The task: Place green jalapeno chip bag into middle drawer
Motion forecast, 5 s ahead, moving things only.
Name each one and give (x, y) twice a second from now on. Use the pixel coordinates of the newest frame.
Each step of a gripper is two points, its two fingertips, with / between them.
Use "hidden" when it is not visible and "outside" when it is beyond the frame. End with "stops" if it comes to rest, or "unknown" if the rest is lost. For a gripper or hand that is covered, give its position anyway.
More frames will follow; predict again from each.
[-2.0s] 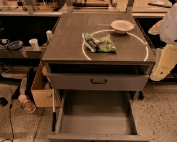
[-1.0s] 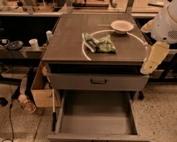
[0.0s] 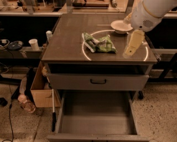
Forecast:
green jalapeno chip bag: (99, 44) (99, 44) (99, 44) (99, 44) (99, 44) (99, 43) (99, 43) (99, 39) (99, 38) (100, 37) (105, 34)
robot gripper with yellow fingers: (126, 56)/(124, 21) (117, 52)/(114, 24) (115, 51)/(112, 24) (113, 52)/(111, 25) (106, 49)/(104, 23) (99, 47)/(98, 23) (98, 45)/(97, 27) (97, 40)/(96, 32) (97, 37)/(96, 34) (98, 35)/(97, 32) (104, 31)/(103, 28)

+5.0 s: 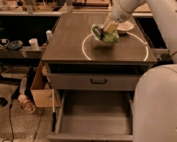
green jalapeno chip bag: (105, 34) (112, 35) (117, 37) (121, 39) (124, 41) (130, 47) (134, 53) (135, 58) (134, 64) (133, 71) (132, 75)
robot gripper with yellow fingers: (104, 31)/(103, 28) (112, 33)/(111, 30) (118, 34)/(117, 32) (122, 36)/(121, 33) (126, 38)/(125, 35) (131, 44)/(130, 40) (136, 50)/(134, 47) (136, 55)/(135, 51) (135, 62)/(133, 58) (133, 68)/(132, 65) (131, 73)/(130, 69)

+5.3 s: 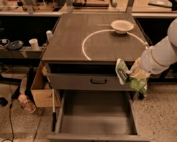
green jalapeno chip bag: (131, 78) (130, 89) (128, 100) (126, 112) (122, 118) (117, 117) (111, 116) (109, 119) (108, 120) (104, 122) (101, 124)
robot gripper with yellow fingers: (131, 76)/(129, 73) (129, 88)/(128, 84) (127, 99)/(126, 95) (125, 111)/(124, 108) (120, 118)/(120, 115) (115, 117)/(115, 114) (109, 116)/(109, 113) (107, 120)/(106, 117) (105, 121)/(105, 118) (102, 122)/(102, 119) (98, 125)/(98, 122)

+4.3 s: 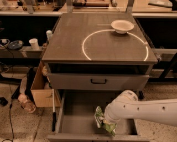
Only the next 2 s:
green jalapeno chip bag: (105, 121) (102, 124) (101, 124) stops
robot gripper with yellow fingers: (103, 122)/(103, 119) (100, 124)/(99, 121) (98, 125)/(98, 122) (98, 126)/(98, 121) (98, 127)/(99, 117)

